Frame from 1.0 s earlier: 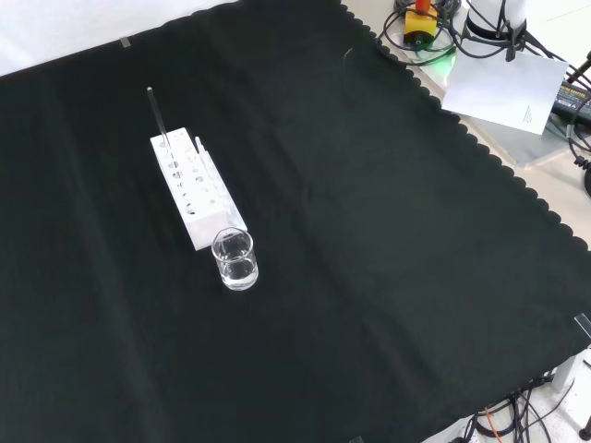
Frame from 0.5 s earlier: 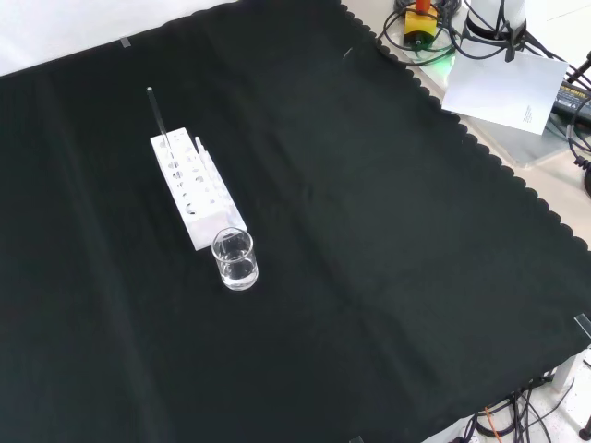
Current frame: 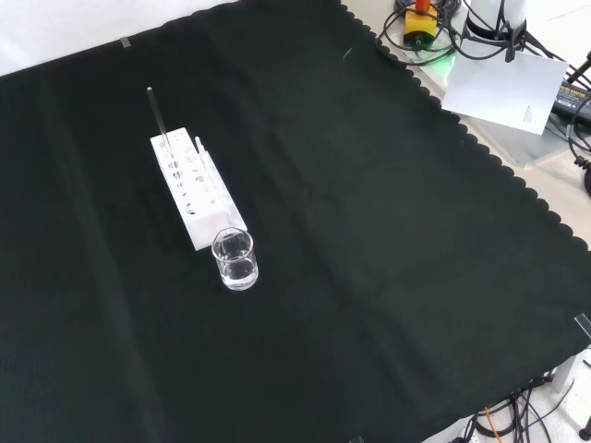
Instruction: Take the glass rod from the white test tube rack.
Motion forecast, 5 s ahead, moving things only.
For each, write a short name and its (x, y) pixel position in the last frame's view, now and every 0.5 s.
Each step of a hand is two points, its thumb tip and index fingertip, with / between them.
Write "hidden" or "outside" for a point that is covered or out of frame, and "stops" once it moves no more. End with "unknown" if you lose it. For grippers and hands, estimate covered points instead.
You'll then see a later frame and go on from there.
white and black robot hand: outside outside outside outside (170, 43)/(113, 24) (169, 60)/(117, 42) (171, 90)/(130, 72) (175, 112)/(144, 96) (170, 114)/(148, 103) (159, 109)/(145, 102) (154, 103)/(145, 99)

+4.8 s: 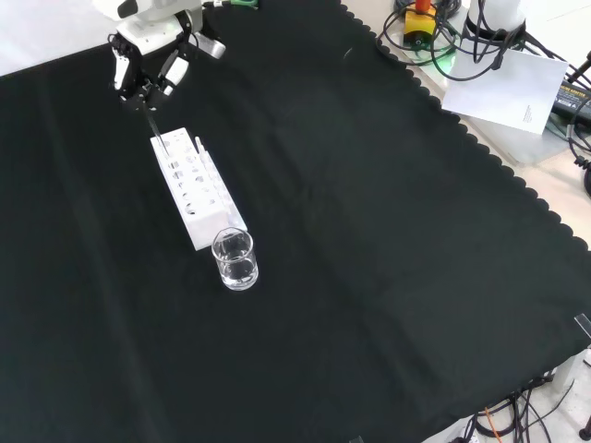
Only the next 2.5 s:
clear glass rod: (162, 141) (164, 135) (166, 129) (166, 122) (170, 101) (174, 84)
white and black robot hand: (152, 106)/(143, 102) (158, 99)/(148, 94) (163, 92)/(152, 87) (166, 83)/(155, 78) (169, 55)/(158, 50) (171, 32)/(160, 27)

